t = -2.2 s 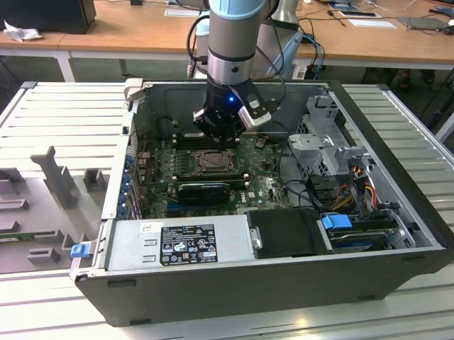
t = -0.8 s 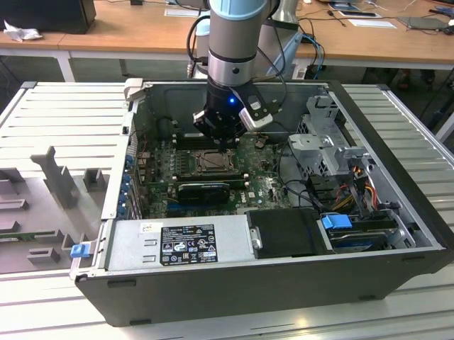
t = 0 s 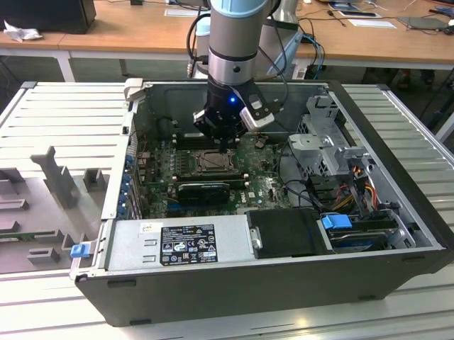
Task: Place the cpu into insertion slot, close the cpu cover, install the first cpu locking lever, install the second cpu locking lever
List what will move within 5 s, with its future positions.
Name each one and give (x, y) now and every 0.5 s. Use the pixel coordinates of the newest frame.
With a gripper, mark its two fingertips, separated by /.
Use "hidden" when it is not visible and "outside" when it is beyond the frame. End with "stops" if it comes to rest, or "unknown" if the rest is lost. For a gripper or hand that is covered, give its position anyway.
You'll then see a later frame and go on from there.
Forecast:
gripper: (223, 151)/(222, 151) (223, 153)/(222, 153) (223, 157)/(223, 157) (223, 163)/(222, 163) (222, 165)/(221, 165) (219, 165)/(219, 165) (216, 165)/(215, 166) (212, 166)/(212, 166) (205, 168)/(205, 168) (204, 172)/(204, 172) (202, 171)/(202, 171)

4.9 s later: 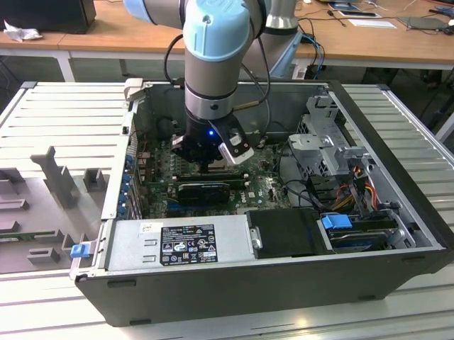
gripper: (203, 171)/(203, 171) (200, 172)/(200, 172) (196, 171)/(196, 171) (196, 171)/(196, 171) (196, 170)/(195, 170) (196, 163)/(195, 163) (196, 154)/(195, 154) (210, 154)/(210, 154) (214, 159)/(213, 159) (204, 164)/(204, 164) (200, 169)/(200, 169)

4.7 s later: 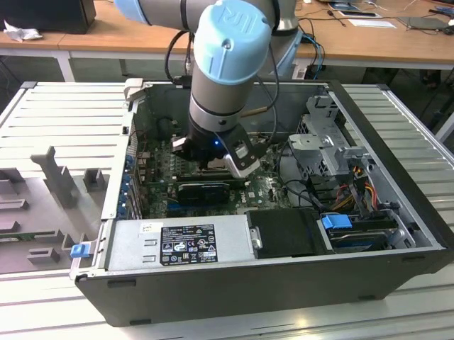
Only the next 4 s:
gripper: (203, 166)/(203, 166) (197, 171)/(197, 171) (195, 174)/(195, 174) (195, 174)/(195, 174) (195, 174)/(195, 174) (194, 175)/(193, 175) (194, 172)/(193, 172) (194, 170)/(193, 170) (194, 167)/(193, 167)

